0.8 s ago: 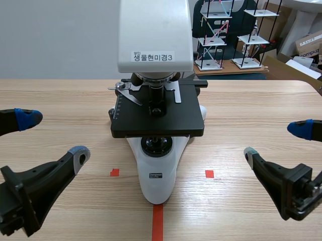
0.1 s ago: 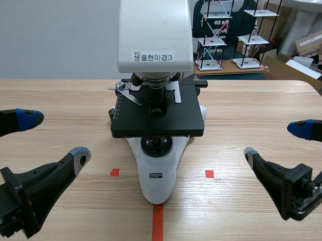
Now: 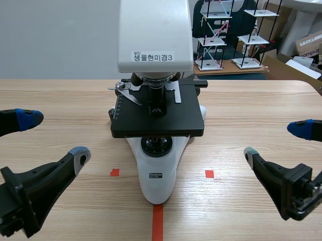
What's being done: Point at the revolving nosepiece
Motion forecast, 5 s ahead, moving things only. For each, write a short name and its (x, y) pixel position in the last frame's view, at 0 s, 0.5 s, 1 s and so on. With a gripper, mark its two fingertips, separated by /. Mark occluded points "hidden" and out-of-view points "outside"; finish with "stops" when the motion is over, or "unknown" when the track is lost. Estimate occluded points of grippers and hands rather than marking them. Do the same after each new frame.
robot's right gripper: (253, 151)/(292, 126) (253, 151)/(292, 126) (253, 151)/(292, 126) (273, 126)/(274, 126) (258, 73)/(259, 73) (234, 71)/(234, 71) (210, 68)/(211, 68) (208, 65)/(208, 65) stops

